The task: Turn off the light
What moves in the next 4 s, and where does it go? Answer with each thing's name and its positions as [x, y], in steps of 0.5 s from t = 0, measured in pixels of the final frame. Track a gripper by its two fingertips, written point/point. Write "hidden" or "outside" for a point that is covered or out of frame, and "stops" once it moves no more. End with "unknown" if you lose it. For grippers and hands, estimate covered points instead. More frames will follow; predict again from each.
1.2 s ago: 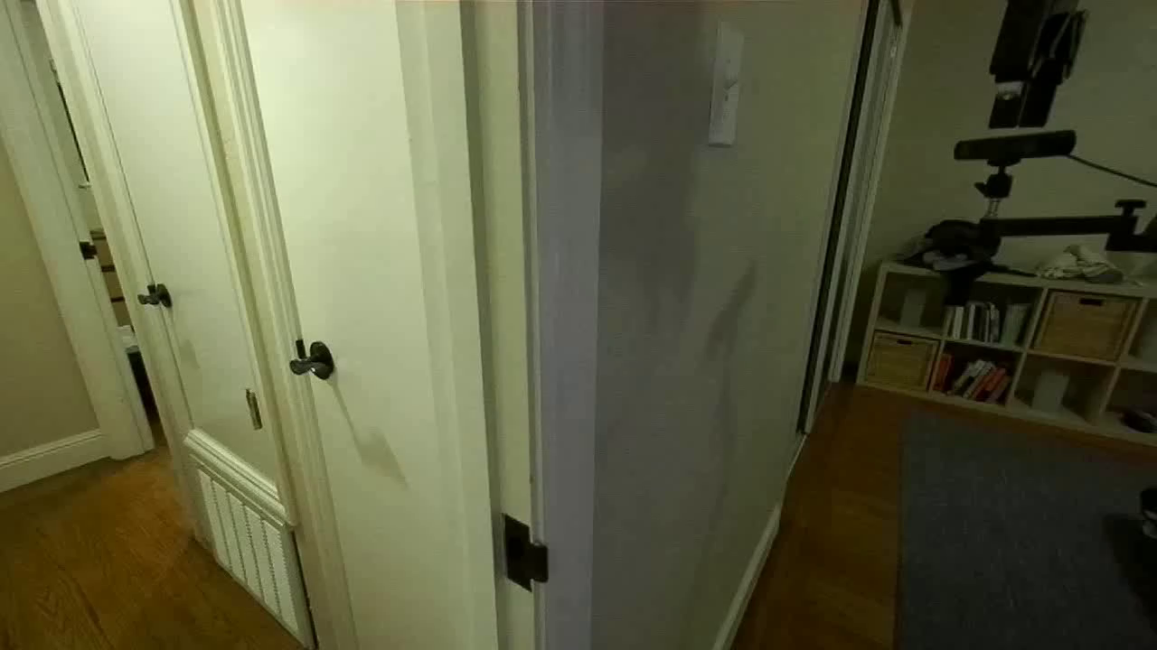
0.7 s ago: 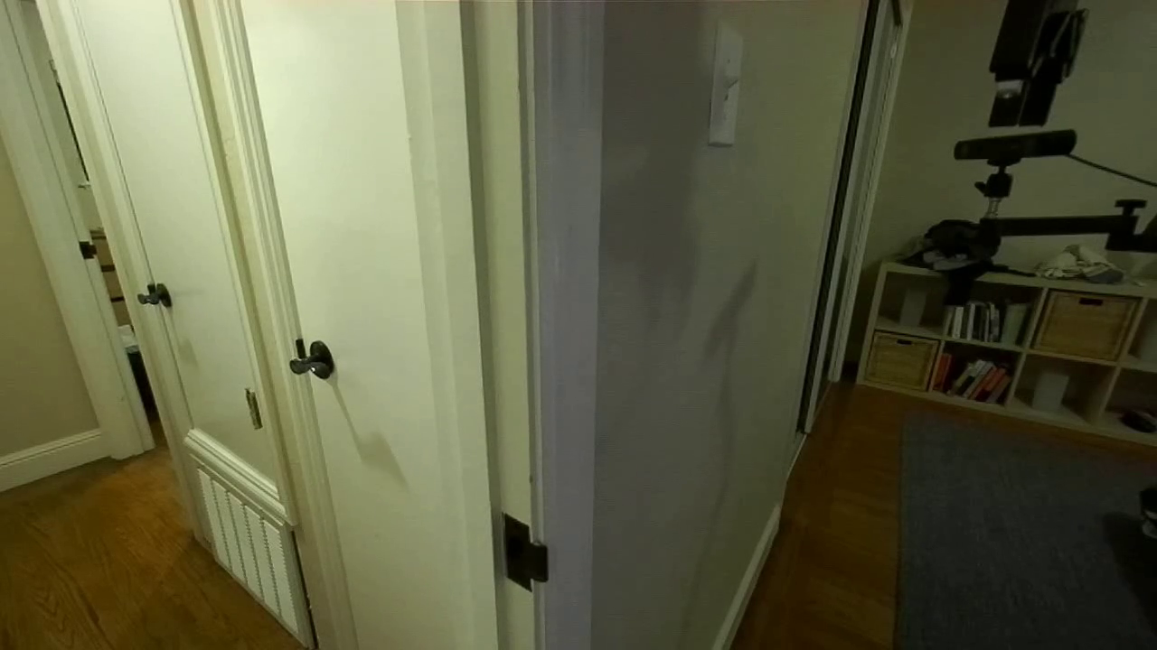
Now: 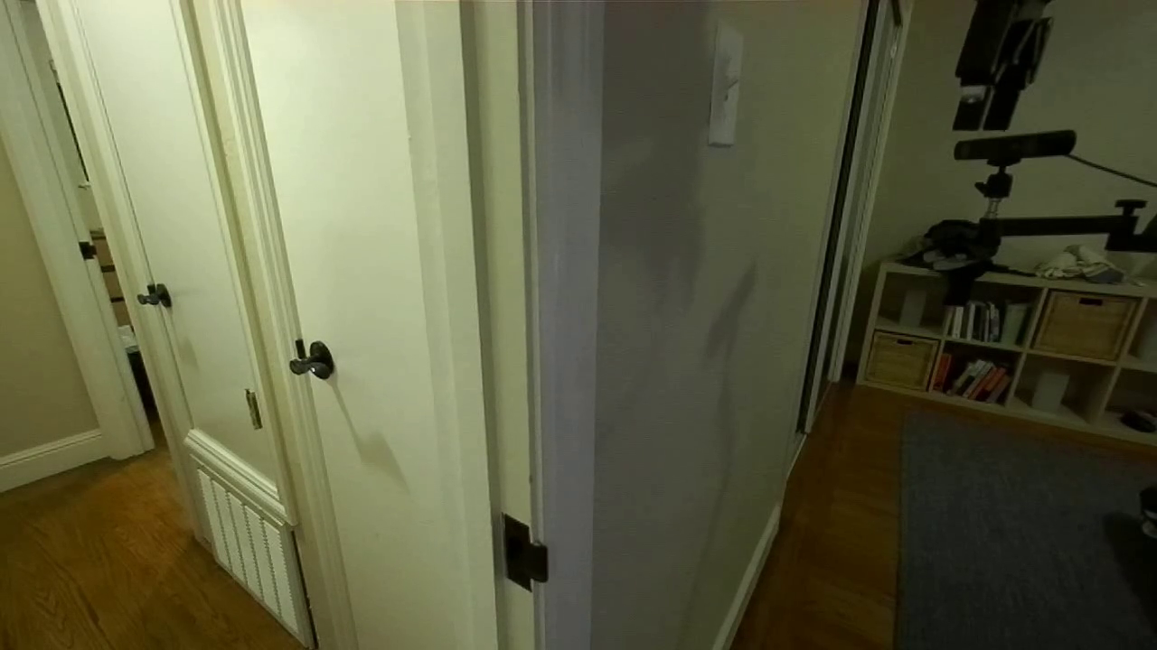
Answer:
gripper: [995, 131]/[968, 132] [892, 120]/[865, 116] [816, 72]/[793, 66] [762, 65]/[752, 61] [737, 76]/[736, 75] [738, 88]/[737, 87] [755, 113]/[754, 112] [833, 140]/[832, 139] [876, 177]/[873, 173]

